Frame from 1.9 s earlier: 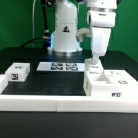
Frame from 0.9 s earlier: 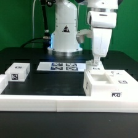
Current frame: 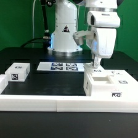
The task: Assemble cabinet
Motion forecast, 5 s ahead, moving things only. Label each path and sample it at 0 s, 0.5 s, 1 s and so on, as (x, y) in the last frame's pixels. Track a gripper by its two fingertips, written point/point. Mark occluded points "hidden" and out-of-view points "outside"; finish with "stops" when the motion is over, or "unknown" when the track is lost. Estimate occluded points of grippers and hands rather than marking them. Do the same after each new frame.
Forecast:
white cabinet door: (95, 69) (95, 69) (99, 75) (101, 77) stops
gripper: (96, 66)/(95, 66) (95, 67)/(95, 66) (100, 72)/(99, 71) (102, 75)/(102, 74) (103, 76)/(100, 73) (106, 78)/(99, 71) (101, 72)/(97, 66) (97, 64)/(98, 60) (92, 64)/(105, 62) (90, 66)/(114, 64) (92, 68)/(118, 66)

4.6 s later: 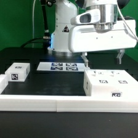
white cabinet door: (101, 78) (101, 78) (101, 78) (101, 78) (101, 78) (101, 78) (101, 78) (101, 78) (100, 77) (99, 76) (101, 72)
white cabinet body: (111, 84) (111, 84) (111, 84) (111, 84) (111, 84) (111, 84) (111, 84) (111, 84) (110, 83) (109, 82) (111, 78)
gripper: (90, 66)/(115, 64) (93, 69)/(119, 67) (86, 77)/(112, 76) (84, 78)/(110, 77) (90, 82)/(116, 82) (91, 82)/(116, 82) (87, 83)/(112, 83) (88, 83)/(110, 83) (99, 83)/(101, 83) (100, 83)/(100, 83) (102, 74)/(103, 74)

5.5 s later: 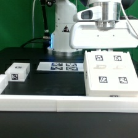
white cabinet door: (101, 70) (102, 69) (105, 68) (102, 69) (102, 68) (101, 69) (102, 74) (102, 78) stops
white cabinet body: (111, 75) (111, 74) (114, 71) (111, 72) (111, 70) (110, 71) (110, 73) (111, 75) stops
gripper: (104, 64)/(104, 64) (105, 60)/(105, 60) (108, 52)/(108, 52) (106, 54)/(106, 54) (107, 47)/(107, 47) (105, 51)/(105, 51) (106, 46)/(106, 46) (107, 45)/(107, 45) (103, 45)/(112, 44) (95, 45)/(120, 44) (88, 50)/(116, 50)

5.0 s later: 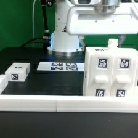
white cabinet top block: (18, 72) (18, 72) (18, 72) (18, 72) (18, 72) (18, 72) (18, 72) (18, 72) (19, 72) (19, 70) (40, 42)
gripper: (88, 50)/(116, 50) (85, 51)/(113, 51) (56, 56)/(83, 56) (38, 57)/(64, 58) (17, 60)/(43, 61) (5, 63)/(30, 64) (5, 66)/(30, 67) (5, 71)/(29, 72) (9, 72)/(26, 72) (9, 71)/(27, 72) (29, 43)/(49, 44)

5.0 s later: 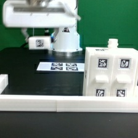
white cabinet door: (102, 78) (102, 78) (102, 78) (102, 78) (102, 78) (101, 78) (101, 78) (101, 78) (103, 78) (106, 78) (107, 79)
white cabinet body: (110, 75) (110, 75) (110, 75) (110, 75) (110, 75) (110, 75) (110, 75) (110, 75) (111, 75) (114, 75) (115, 76)
white cabinet top block: (40, 42) (66, 26) (81, 28) (96, 31) (108, 33) (111, 36) (113, 39) (114, 41) (112, 41) (115, 41) (117, 42)
gripper: (29, 43)/(49, 44) (58, 25)/(80, 26) (66, 27)/(89, 28) (79, 28)/(103, 29) (97, 33)/(122, 34) (102, 39)/(126, 40) (100, 40)/(125, 41) (100, 40)/(125, 41) (101, 40)/(126, 42) (106, 40)/(126, 43) (109, 40)/(122, 43)

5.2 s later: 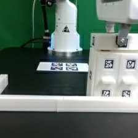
white cabinet door: (107, 79) (106, 79) (105, 79) stops
gripper: (111, 40)/(120, 43) (117, 40)/(116, 43) (121, 39)/(118, 42) (124, 28)/(122, 31) (120, 29)/(127, 30) (112, 31)/outside (108, 32)/outside (107, 34)/(137, 31) (108, 39)/(128, 35) (107, 43)/(126, 40) (108, 43)/(124, 40)

